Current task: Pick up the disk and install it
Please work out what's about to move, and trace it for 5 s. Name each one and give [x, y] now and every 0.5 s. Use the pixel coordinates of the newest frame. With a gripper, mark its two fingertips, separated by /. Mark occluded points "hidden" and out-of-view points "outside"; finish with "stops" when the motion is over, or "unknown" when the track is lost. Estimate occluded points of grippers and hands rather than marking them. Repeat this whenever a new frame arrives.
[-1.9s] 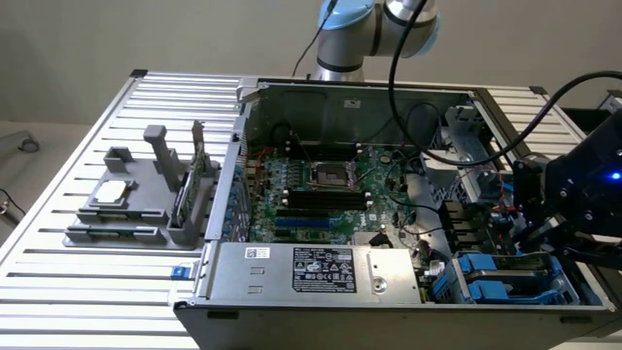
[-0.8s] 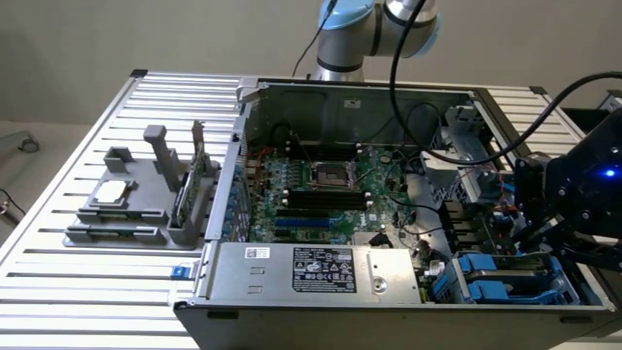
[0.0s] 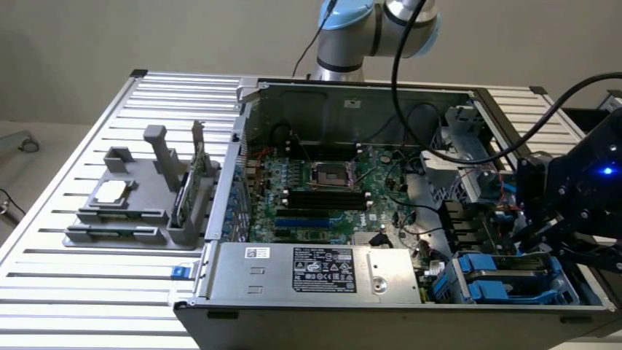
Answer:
gripper: [522, 249]/[518, 244] [522, 249]/[519, 244] [524, 247]/[520, 242] [528, 245]/[525, 240] [533, 252]/[529, 246] [537, 264]/[534, 258] [537, 272]/[533, 266] [534, 274]/[530, 268] [528, 275]/[524, 268] [522, 275]/[518, 269] [513, 272]/[510, 266]

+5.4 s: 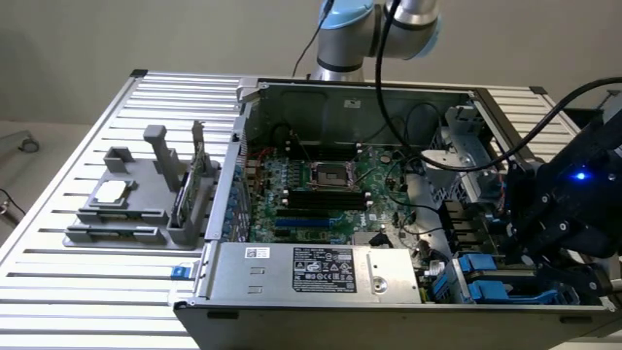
gripper: [508, 262]/[505, 256] [505, 254]/[502, 248] [506, 255]/[504, 249] [507, 256]/[505, 250] [506, 251]/[504, 245] [508, 250]/[505, 244] [513, 257]/[510, 251] [516, 256]/[513, 251] [519, 256]/[517, 250] [521, 258]/[518, 253] [521, 263]/[519, 257]

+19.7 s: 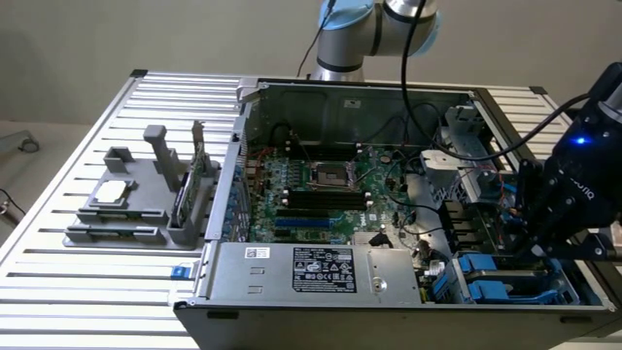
gripper: [519, 261]/[516, 256] [519, 262]/[516, 257] [520, 263]/[517, 258] [520, 265]/[517, 259] [520, 266]/[517, 261] [520, 267]/[517, 261] [519, 267]/[516, 261] [521, 269]/[515, 258] [527, 273]/[515, 251] stops

